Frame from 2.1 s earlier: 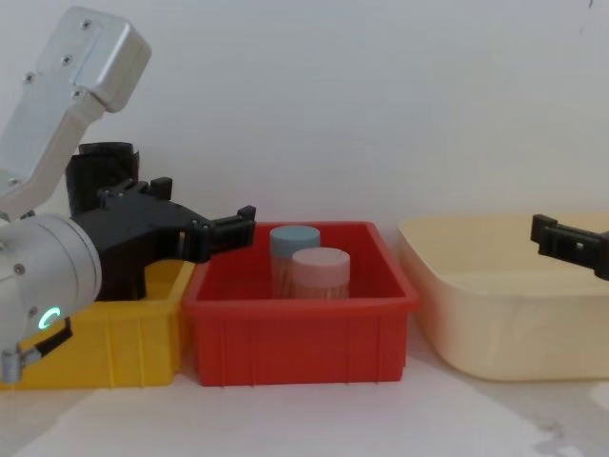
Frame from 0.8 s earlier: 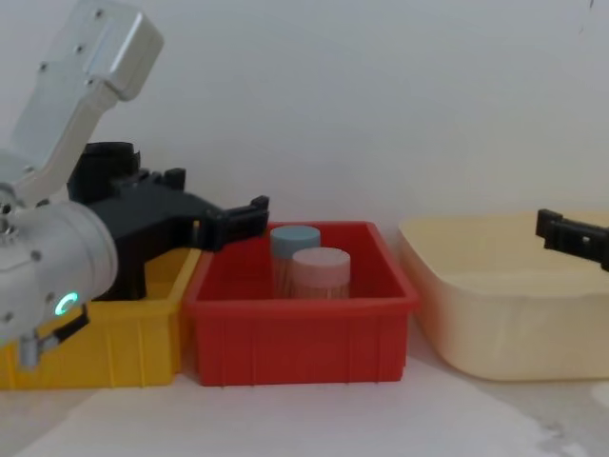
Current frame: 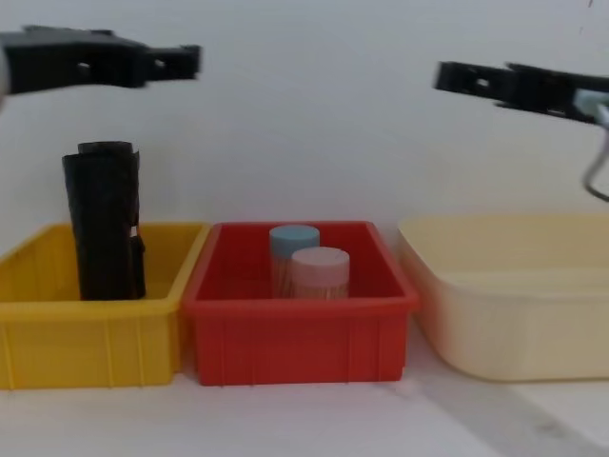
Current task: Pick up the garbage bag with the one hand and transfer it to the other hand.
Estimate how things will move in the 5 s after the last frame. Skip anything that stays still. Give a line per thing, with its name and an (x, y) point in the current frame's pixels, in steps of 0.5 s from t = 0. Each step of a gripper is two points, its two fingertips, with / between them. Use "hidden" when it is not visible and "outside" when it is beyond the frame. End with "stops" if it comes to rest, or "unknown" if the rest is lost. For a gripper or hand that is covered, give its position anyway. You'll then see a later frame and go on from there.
black garbage bag roll: (104, 245) (104, 245) (104, 245) (104, 245) (104, 245) (105, 244) (110, 244) (117, 244) stops
left gripper: (197, 62)/(108, 47) (55, 64)/(0, 63) (69, 108)/(5, 105) (82, 151)/(10, 148) (116, 171)/(43, 166) (149, 183)/(78, 177) (166, 189)/(99, 183) (174, 193)/(108, 186) (178, 195)/(113, 188) stops
right gripper: (440, 76)/(510, 78) (323, 66)/(383, 62) (312, 88)/(369, 82) (302, 109)/(356, 102) (300, 122)/(353, 113) (297, 148)/(349, 139) (294, 177)/(347, 167) (293, 201)/(346, 190) (284, 223)/(335, 211) (278, 245)/(327, 232) (279, 268)/(325, 253)

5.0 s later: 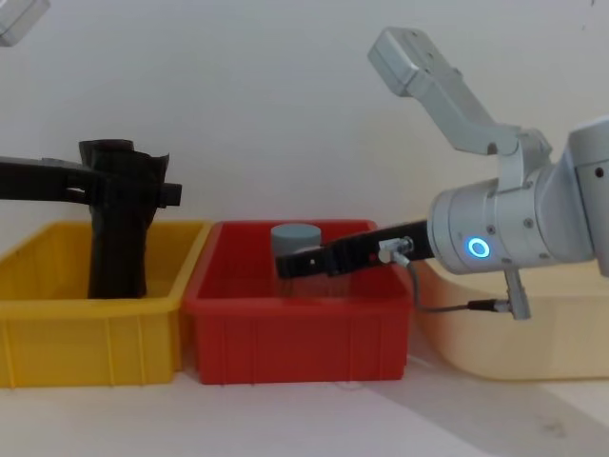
black garbage bag roll: (121, 245) (121, 245) (121, 245) (125, 231) (148, 180) (222, 75) (319, 21) (396, 10) (445, 4) (452, 3) (459, 3)
pink-lidded toothpick jar: (321, 298) (321, 298) (328, 295) (332, 273) (353, 208) (431, 115) (521, 88) hidden hidden hidden hidden
left gripper: (178, 195)/(113, 188) (177, 194)/(116, 188) (168, 192)/(139, 189) (172, 179)/(144, 175) (194, 128)/(166, 126) (242, 36)/(214, 38) outside outside outside outside outside
right gripper: (279, 268)/(325, 253) (289, 275)/(331, 261) (297, 275)/(319, 264) (301, 251)/(323, 241) (322, 183)/(344, 176) (401, 91)/(423, 88) (491, 65)/(514, 62) outside outside outside (522, 88)/(588, 80)

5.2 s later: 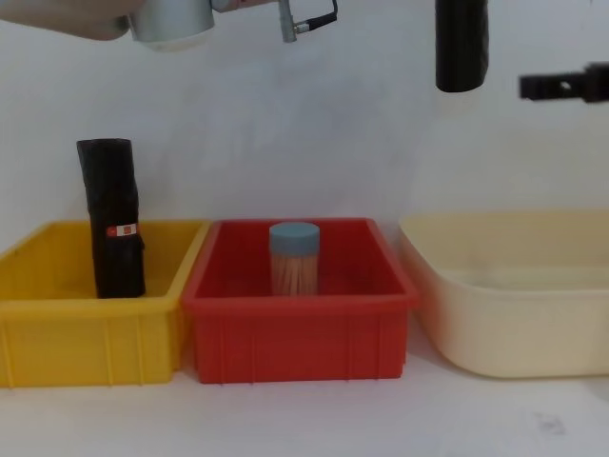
black garbage bag roll: (462, 3) (462, 3) (462, 3) (458, 3) (453, 3) (450, 3) (484, 11) (541, 23) (580, 78) (591, 198) (598, 270)
right gripper: (522, 88)/(588, 80) (454, 35)/(515, 33) (423, 20)/(480, 19) (411, 24)/(466, 22) (409, 26)/(449, 24) (410, 27)/(439, 25) (443, 38)/(473, 36) (501, 55)/(531, 53) (535, 66)/(566, 63) outside outside

